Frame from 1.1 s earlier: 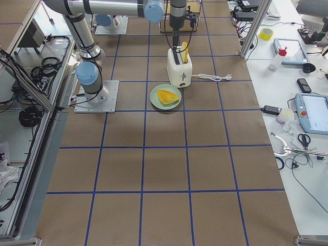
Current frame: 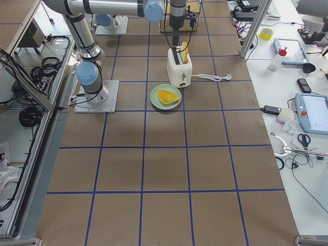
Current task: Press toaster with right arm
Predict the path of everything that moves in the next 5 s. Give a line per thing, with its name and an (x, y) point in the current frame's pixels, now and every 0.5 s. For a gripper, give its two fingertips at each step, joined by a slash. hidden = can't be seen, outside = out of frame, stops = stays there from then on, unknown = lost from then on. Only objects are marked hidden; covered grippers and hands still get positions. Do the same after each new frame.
black robot gripper: (175, 48)/(176, 48) (175, 48)/(177, 48) (175, 47)/(177, 47) (175, 48)/(177, 48) (179, 56)/(180, 56) (182, 65)/(184, 65) (183, 70)/(185, 70) (185, 75)/(187, 75) (186, 79)/(188, 79) (186, 81)/(188, 81) (186, 83)/(188, 83)

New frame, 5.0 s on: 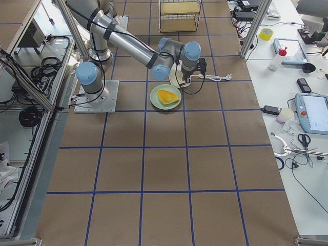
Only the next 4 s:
black robot gripper: (186, 83)/(188, 83) (186, 83)/(188, 83) (186, 83)/(188, 83) (185, 81)/(187, 81) (183, 76)/(185, 76) (181, 71)/(183, 71) (179, 58)/(181, 58) (178, 50)/(180, 50) (177, 46)/(179, 46)

